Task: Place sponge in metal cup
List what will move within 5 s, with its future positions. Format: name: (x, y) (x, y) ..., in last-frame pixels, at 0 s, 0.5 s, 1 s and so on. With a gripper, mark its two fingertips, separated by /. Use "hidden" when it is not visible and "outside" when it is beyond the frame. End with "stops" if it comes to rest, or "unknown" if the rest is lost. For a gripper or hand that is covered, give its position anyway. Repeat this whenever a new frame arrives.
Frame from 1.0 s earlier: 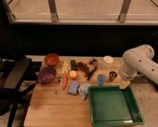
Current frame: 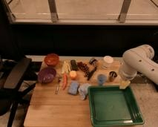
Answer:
robot's right gripper: (121, 89)/(118, 74) (121, 89)/(118, 74) (121, 89)/(118, 74) (121, 89)/(118, 74) (116, 87)/(108, 74) (99, 82)/(88, 72) (97, 82)/(86, 72) (90, 81)/(78, 73) (83, 84)/(71, 77) (80, 87)/(68, 82) (80, 89)/(69, 84)

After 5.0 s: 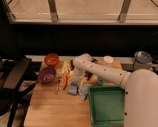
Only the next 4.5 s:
blue sponge: (74, 88) (74, 86) (74, 84) (86, 76) (98, 67) (102, 68) (106, 68) (116, 69) (117, 70) (114, 71)
robot's right gripper: (80, 89)/(69, 84) (77, 88)/(70, 85) (75, 83)/(74, 83) (84, 72)/(84, 72) (101, 67)/(101, 66) (107, 67)/(106, 66) (109, 67)/(108, 66) (119, 69)/(118, 67) (121, 74)/(117, 65) (118, 76)/(114, 67)

